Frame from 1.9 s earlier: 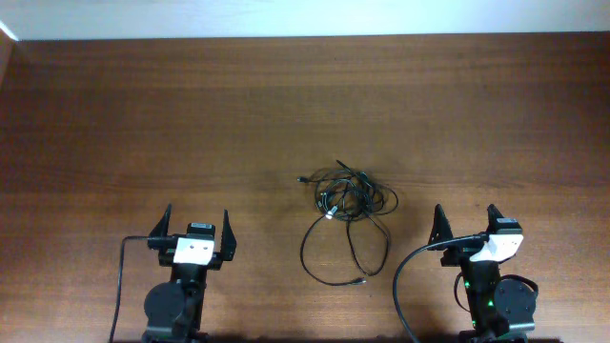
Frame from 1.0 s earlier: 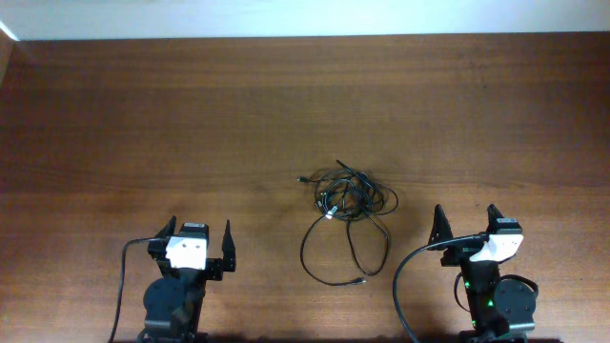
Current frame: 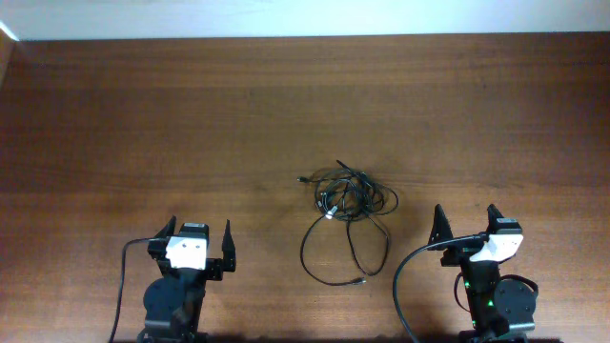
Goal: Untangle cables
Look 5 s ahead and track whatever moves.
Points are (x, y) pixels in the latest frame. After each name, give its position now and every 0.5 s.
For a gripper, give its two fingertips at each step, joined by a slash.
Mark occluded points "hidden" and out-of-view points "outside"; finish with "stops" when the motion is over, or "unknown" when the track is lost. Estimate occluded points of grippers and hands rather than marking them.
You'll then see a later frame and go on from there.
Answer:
tangled black cables: (350, 208) (350, 208) (350, 208) (350, 208) (350, 208) (350, 208) (350, 207) (349, 191) (347, 142) (343, 145) (345, 150)
robot's left gripper: (176, 219)/(227, 222) (176, 219)/(227, 223) (176, 218)/(226, 222) (186, 189)/(238, 202) (217, 139)/(263, 154) (272, 170)/(288, 167) (316, 195)/(324, 193) (327, 152)/(327, 152) (329, 112)/(329, 112) (329, 110)/(329, 110) (279, 128)/(279, 128)
robot's right gripper: (439, 206)/(488, 206) (439, 206)/(488, 206) (425, 211)/(472, 204) (426, 197)/(475, 185) (427, 166)/(478, 157) (412, 163)/(458, 158) (408, 166)/(453, 162) (401, 160)/(443, 158) (400, 140)/(427, 144) (364, 136)/(378, 137) (380, 132)/(380, 132)

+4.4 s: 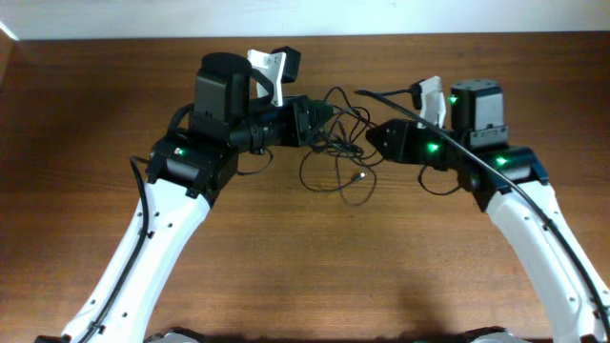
tangled black cables: (342, 144) (345, 149) (348, 154) (347, 161) (336, 175) (325, 185) (316, 190) (315, 197) (315, 203) (315, 209) (315, 218)
robot's left gripper: (329, 110)/(329, 110) (301, 120)/(301, 120) (238, 145)/(239, 145) (248, 164)/(248, 164) (256, 123)/(285, 129) (231, 117)/(261, 116) (293, 124)/(316, 130) (305, 165)/(326, 171) (312, 163)/(328, 174) (320, 176)/(329, 190) (306, 199)/(314, 208)
robot's right gripper: (369, 134)/(383, 135) (372, 132)/(372, 132) (394, 135)/(394, 135) (436, 111)/(436, 111) (361, 128)/(361, 128) (310, 167)/(346, 164) (405, 119)/(450, 131) stops

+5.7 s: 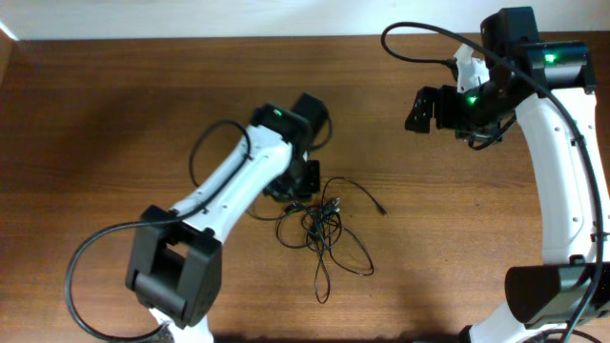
tangled black cables: (315, 226) (316, 226) (316, 227) (315, 222) (309, 192) (302, 163) (287, 142) (285, 146) (300, 160) (299, 153) (298, 141)
robot's left gripper: (292, 198)/(302, 198) (280, 195)/(287, 193) (288, 218)/(306, 205) (297, 223)/(304, 218) (309, 183)/(309, 183) (309, 128)/(309, 128) (283, 114)/(283, 114) (289, 116)/(290, 116) (262, 132)/(282, 121) (294, 139)/(306, 138) (269, 117)/(269, 117)
robot's right gripper: (407, 125)/(454, 133) (407, 126)/(454, 133) (408, 127)/(454, 133) (408, 127)/(454, 133) (406, 124)/(452, 131) (339, 118)/(370, 118) (304, 130)/(322, 123) (283, 141)/(285, 139) (303, 123)/(303, 123) (306, 123)/(306, 123) (398, 131)/(398, 131)

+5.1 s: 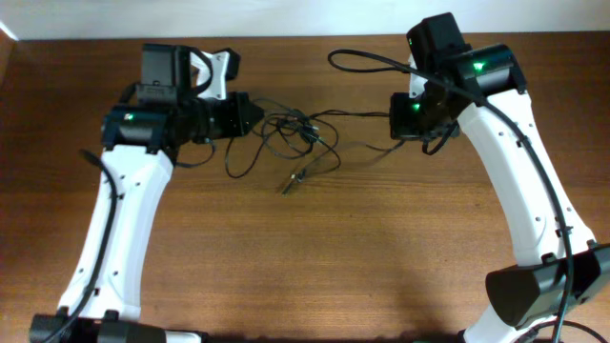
tangled black cables: (297, 139) (298, 157) (298, 173) (279, 178) (260, 184) (266, 177) (281, 164) (296, 151) (298, 147) (283, 143) (280, 138)
robot's left gripper: (259, 113)/(259, 113) (217, 124)/(217, 124) (246, 152)/(291, 148) (250, 193)/(277, 193) (235, 205)/(249, 201) (238, 197)/(240, 196) (260, 124)/(260, 124) (283, 111)/(283, 111) (277, 84)/(277, 84) (235, 101)/(235, 101) (233, 115)/(233, 115)
robot's right gripper: (405, 131)/(405, 131) (427, 140)/(427, 140) (414, 143)/(455, 147) (403, 137)/(443, 140) (402, 136)/(442, 139) (402, 136)/(442, 139) (354, 127)/(388, 128) (285, 123)/(307, 124) (280, 121)/(285, 122) (301, 132)/(301, 132) (345, 116)/(345, 116)

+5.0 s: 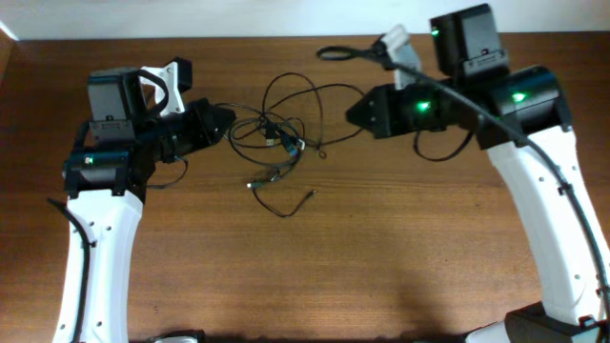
tangled black cables: (280, 138) (311, 136) (311, 158) (311, 180) (312, 193) (312, 193) (311, 193) (311, 192) (314, 163) (318, 133) (319, 128)
robot's left gripper: (231, 115)/(231, 115) (215, 120)/(215, 120) (210, 133)/(210, 133) (274, 152)/(316, 152) (265, 202)/(283, 201) (270, 215)/(282, 215) (273, 215)/(277, 215) (268, 219)/(269, 219) (326, 105)/(326, 105) (300, 86)/(300, 85) (297, 87)/(297, 87)
robot's right gripper: (353, 115)/(353, 115) (502, 122)/(502, 122) (514, 134)/(520, 136) (508, 134)/(522, 139) (506, 134)/(523, 139) (506, 133)/(523, 139) (506, 134)/(523, 140) (483, 132)/(499, 137) (382, 101)/(392, 101) (303, 114)/(316, 114) (305, 110)/(305, 110)

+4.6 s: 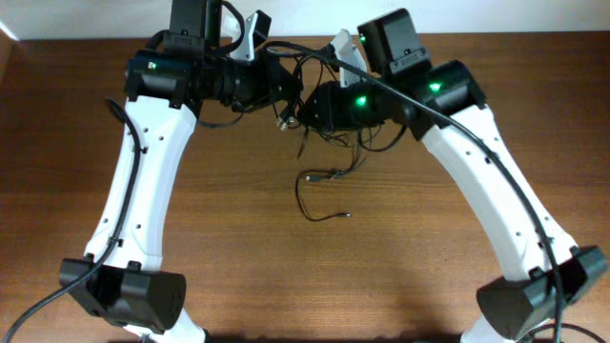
tangled black cables: (318, 127) (319, 128) (328, 134) (338, 143) (330, 148) (327, 146) (328, 139) (335, 159) (319, 171) (307, 181) (307, 181)
robot's left gripper: (300, 85)/(300, 85) (290, 98)/(290, 98) (282, 82)/(282, 82) (310, 102)/(310, 102) (310, 105)/(310, 105) (309, 105)/(309, 105) (311, 107)/(311, 107) (304, 110)/(304, 110) (297, 111)/(314, 110) (258, 135)/(298, 140) (306, 173)/(332, 178)
robot's right gripper: (299, 115)/(312, 115) (326, 101)/(326, 101) (400, 112)/(430, 125) (348, 84)/(364, 85) (314, 91)/(326, 94) (307, 90)/(316, 92) (338, 84)/(339, 84) (436, 59)/(457, 72) (376, 85)/(408, 95) (410, 114)/(454, 123) (455, 119)/(499, 134)

